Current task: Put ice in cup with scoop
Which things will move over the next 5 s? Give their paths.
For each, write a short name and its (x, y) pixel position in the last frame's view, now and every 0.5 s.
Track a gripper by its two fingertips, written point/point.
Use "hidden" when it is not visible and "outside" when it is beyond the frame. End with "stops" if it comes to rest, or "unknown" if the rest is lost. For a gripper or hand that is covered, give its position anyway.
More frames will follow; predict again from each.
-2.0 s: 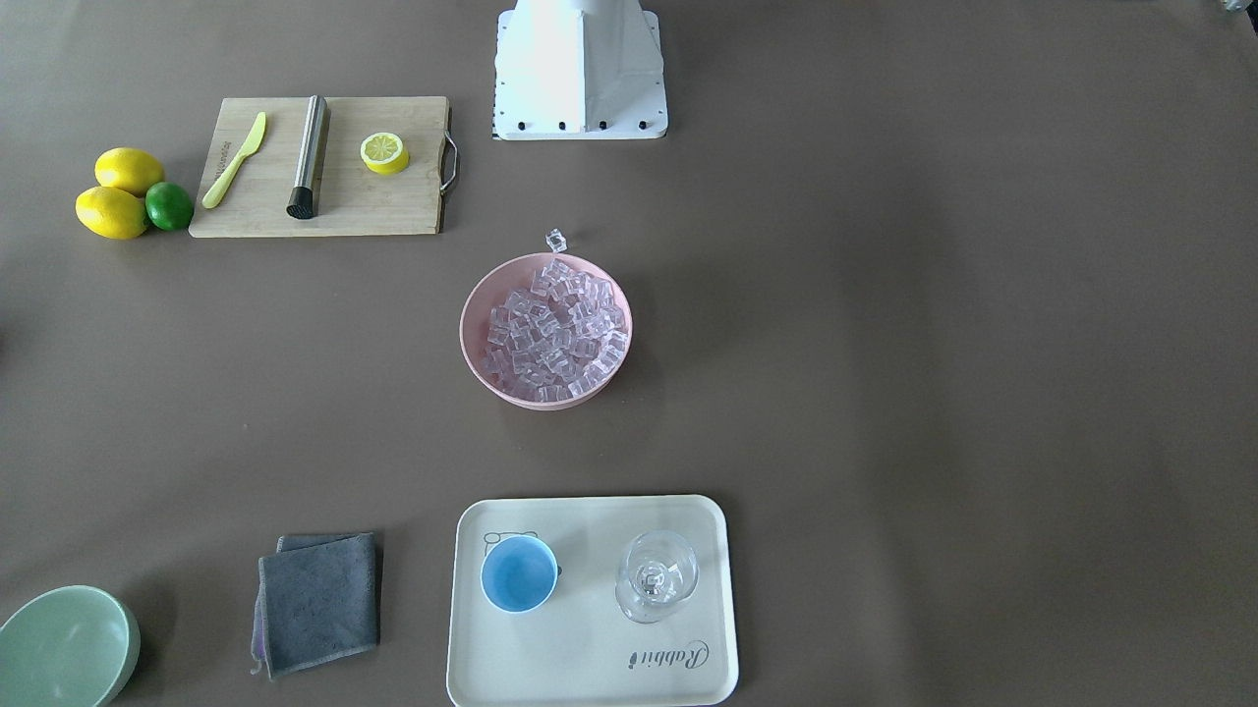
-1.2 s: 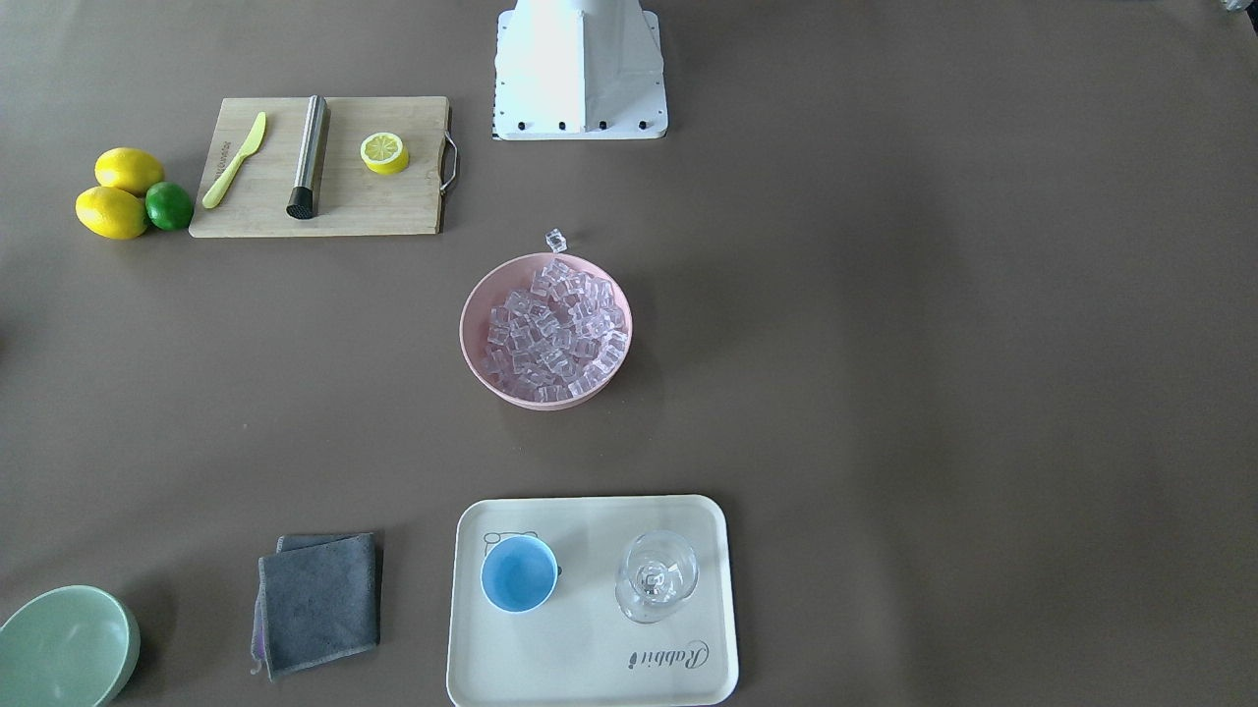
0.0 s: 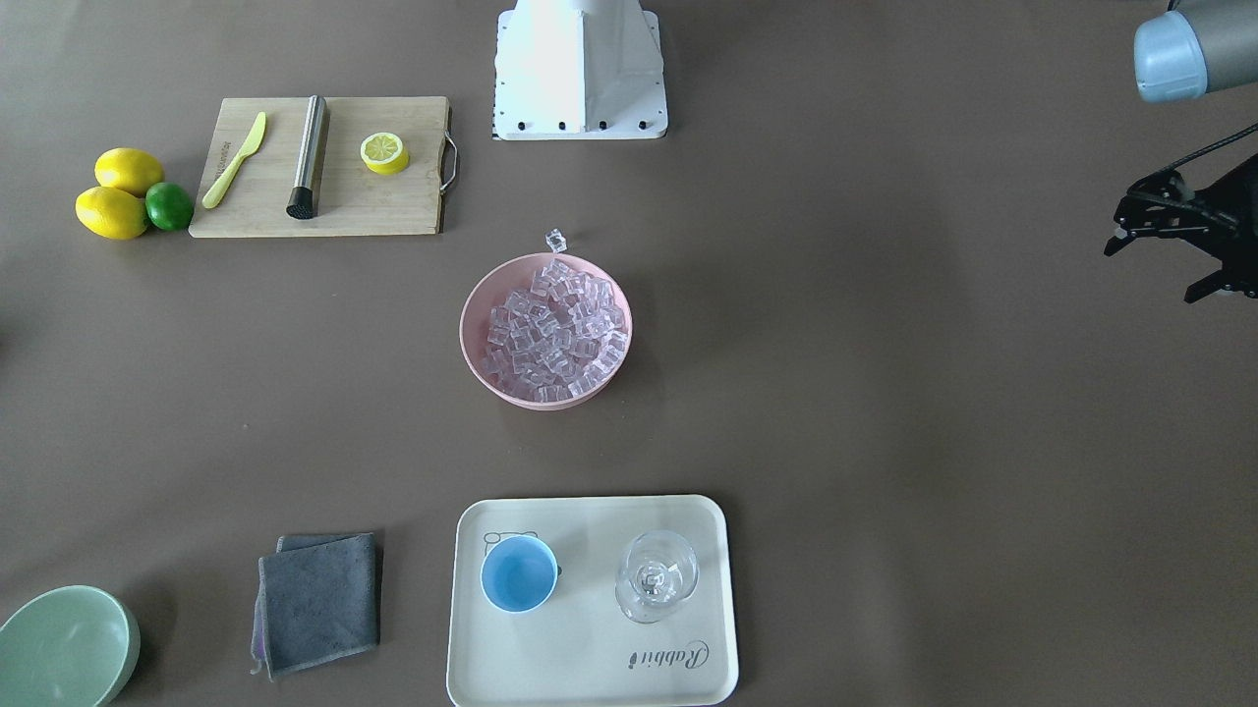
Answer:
robot's left gripper: (1183, 295)/(1107, 252) (1032, 291)/(973, 232) (865, 292)/(837, 225) (765, 313)/(754, 250) (699, 333)/(691, 272) (676, 344)/(669, 283) (651, 369)/(644, 308) (641, 369)/(629, 307) (629, 358)/(619, 297) stops
robot's right gripper: outside outside outside outside outside outside outside outside outside outside (54, 230)/(36, 240)

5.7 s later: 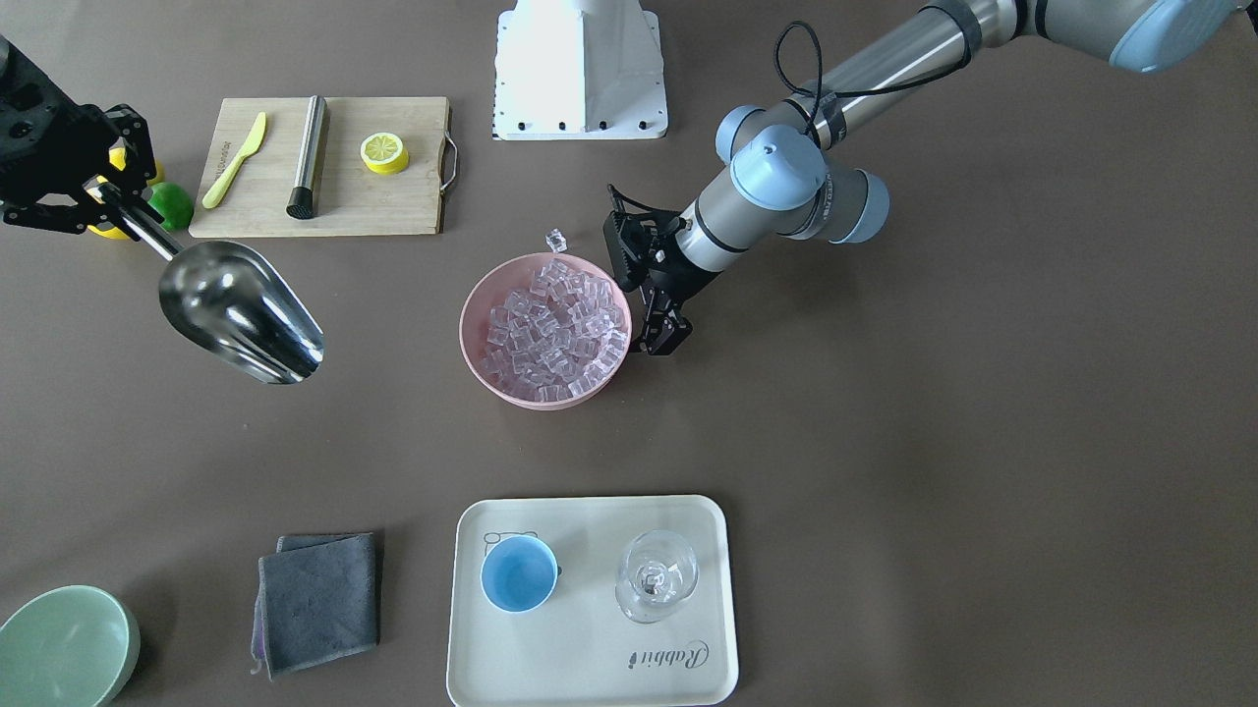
metal scoop: (224, 298) (295, 295) (366, 291) (422, 291) (447, 297) (473, 303) (490, 311) stops
robot's right gripper: (158, 221)/(141, 235) (233, 228)/(220, 243) (274, 222)/(263, 237) (320, 227)/(312, 243) (348, 236)/(342, 251) (376, 253)/(372, 268) (385, 276)/(382, 290) (386, 294)/(383, 308) (391, 291)/(388, 305) (390, 303)/(387, 317) (393, 306)/(390, 320)

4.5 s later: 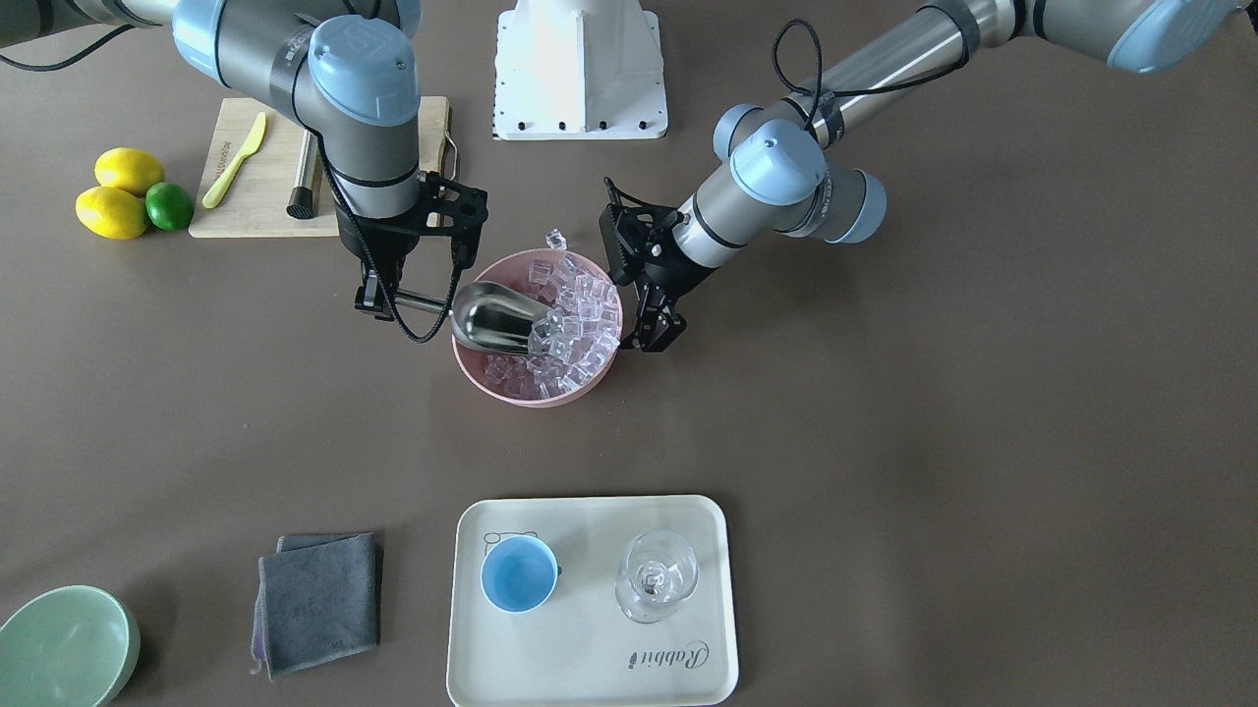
metal scoop: (489, 316) (489, 315) (489, 313) (488, 308) (487, 303) (484, 305) (469, 352) (447, 418) (425, 484) (430, 513) (441, 531)
clear ice cubes: (554, 334) (554, 331) (554, 327) (552, 322) (550, 316) (546, 322) (525, 377) (498, 452) (470, 527) (472, 557) (483, 574)
robot's left gripper: (622, 352)/(607, 292) (621, 352)/(606, 292) (621, 352)/(606, 292) (621, 352)/(606, 292) (622, 351)/(606, 291) (622, 352)/(607, 292) (628, 353)/(612, 293) (661, 343)/(644, 283) (694, 318)/(675, 256) (726, 306)/(700, 243) (790, 327)/(752, 264)
robot's right gripper: (390, 304)/(387, 318) (393, 306)/(390, 320) (390, 306)/(386, 320) (394, 302)/(389, 317) (398, 293)/(393, 308) (404, 289)/(398, 303) (383, 304)/(373, 319) (349, 357)/(334, 371) (344, 412)/(327, 425) (355, 434)/(339, 449) (353, 448)/(338, 463)

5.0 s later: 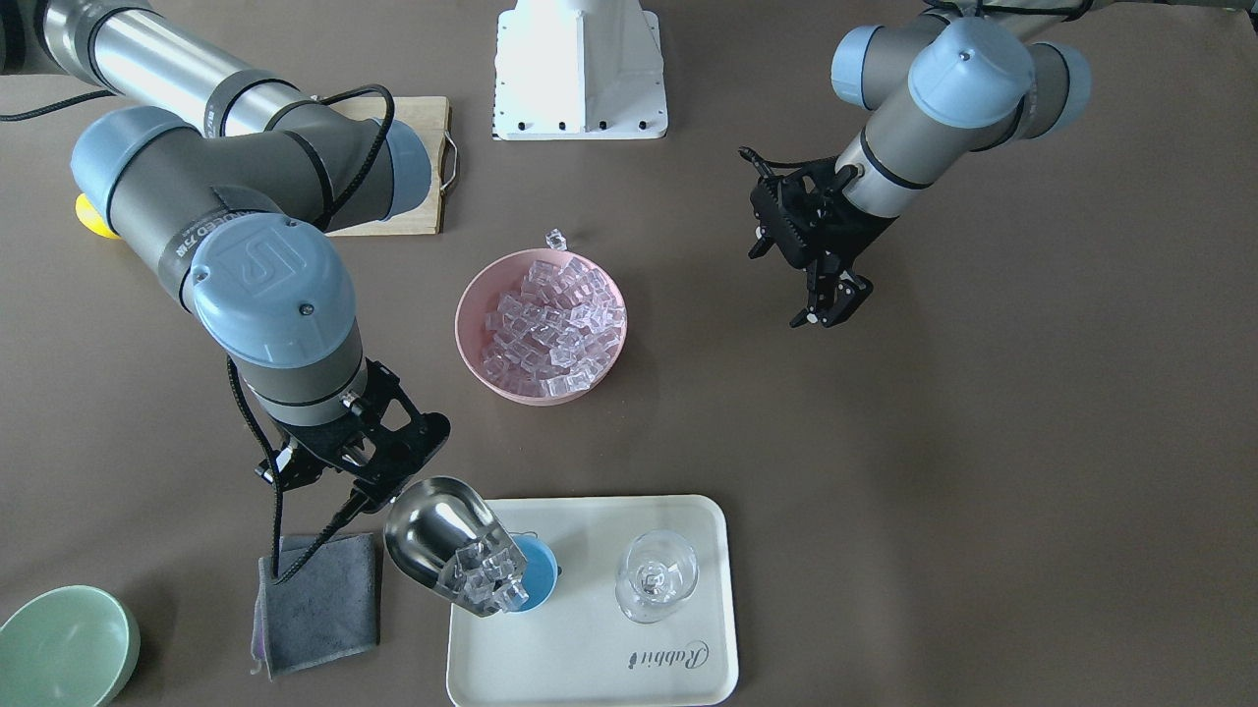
metal scoop: (442, 532) (442, 523) (441, 514) (434, 513) (350, 471) (299, 446) hidden hidden hidden hidden hidden
clear ice cubes: (484, 575) (488, 564) (495, 556) (519, 574) stops
robot's left gripper: (793, 328)/(755, 265) (885, 330)/(832, 273) (1092, 336)/(1017, 293) outside outside outside outside outside outside stops
robot's right gripper: (353, 448)/(337, 463) (346, 442)/(331, 459) (334, 433)/(320, 450) (322, 435)/(308, 452) (274, 402)/(259, 419) (131, 318)/(110, 331) (17, 269)/outside outside outside outside outside

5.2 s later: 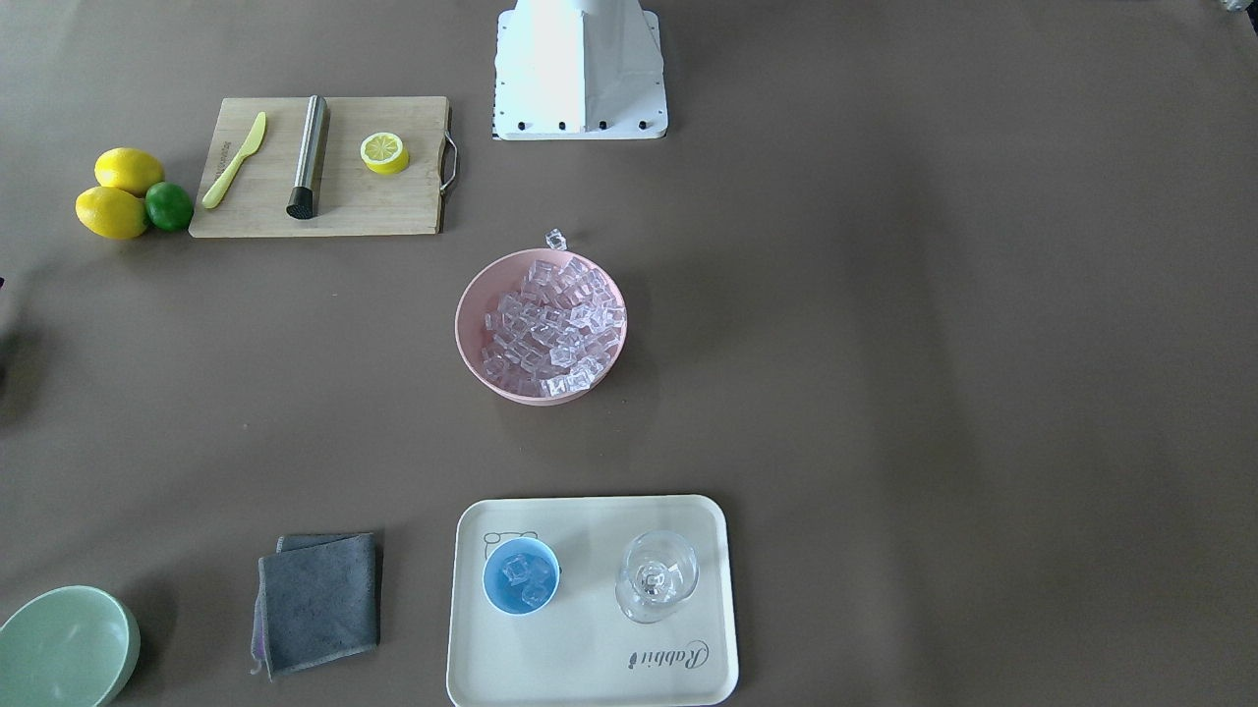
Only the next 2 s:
robot's right gripper: outside (5, 269)/outside outside outside outside

